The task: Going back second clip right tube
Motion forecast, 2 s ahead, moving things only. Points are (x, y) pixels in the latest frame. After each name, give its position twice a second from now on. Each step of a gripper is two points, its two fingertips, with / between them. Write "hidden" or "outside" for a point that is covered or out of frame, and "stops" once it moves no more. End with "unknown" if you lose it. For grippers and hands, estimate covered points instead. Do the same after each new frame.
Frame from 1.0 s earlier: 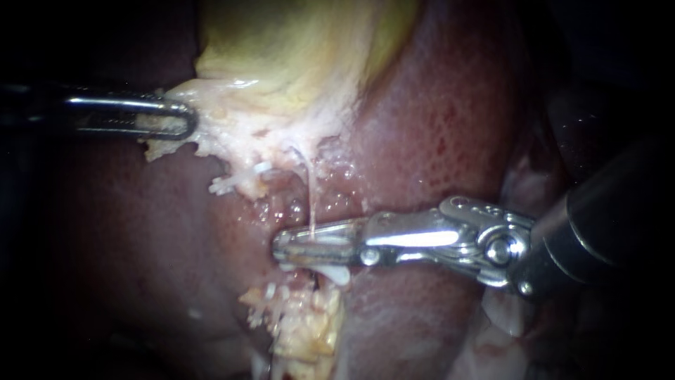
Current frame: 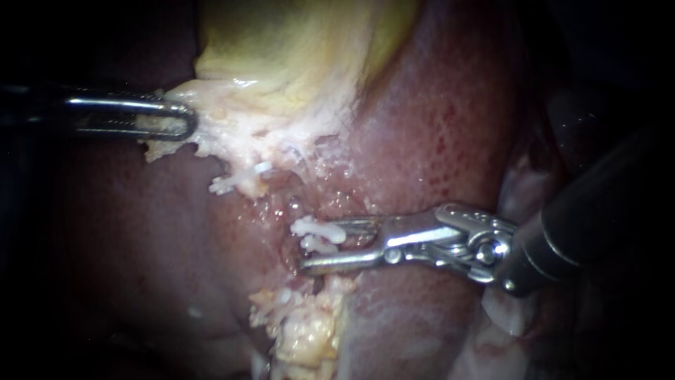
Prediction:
right gripper: (304, 224)/(302, 267) (348, 206)/(345, 257) (384, 192)/(380, 249) (383, 194)/(383, 256) (383, 195)/(386, 262)

